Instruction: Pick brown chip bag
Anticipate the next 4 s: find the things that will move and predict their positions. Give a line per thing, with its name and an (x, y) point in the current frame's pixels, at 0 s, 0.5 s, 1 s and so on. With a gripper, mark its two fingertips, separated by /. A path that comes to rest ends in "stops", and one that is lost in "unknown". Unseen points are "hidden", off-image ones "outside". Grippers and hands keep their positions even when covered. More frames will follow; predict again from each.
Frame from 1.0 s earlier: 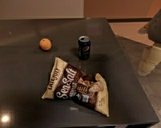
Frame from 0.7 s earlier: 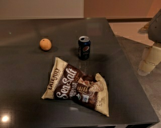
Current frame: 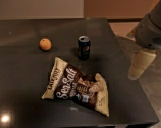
brown chip bag: (77, 86) (77, 86) (77, 86) (77, 86) (77, 87) (74, 83) (71, 83) (69, 81) (67, 73)
robot gripper: (131, 78)/(127, 36) (118, 87)/(113, 45) (106, 97)/(100, 55) (98, 105)/(92, 62) (91, 107)/(86, 70) (86, 100)/(83, 79) (83, 94)/(81, 83) (83, 87)/(81, 77) (84, 78)/(81, 69)

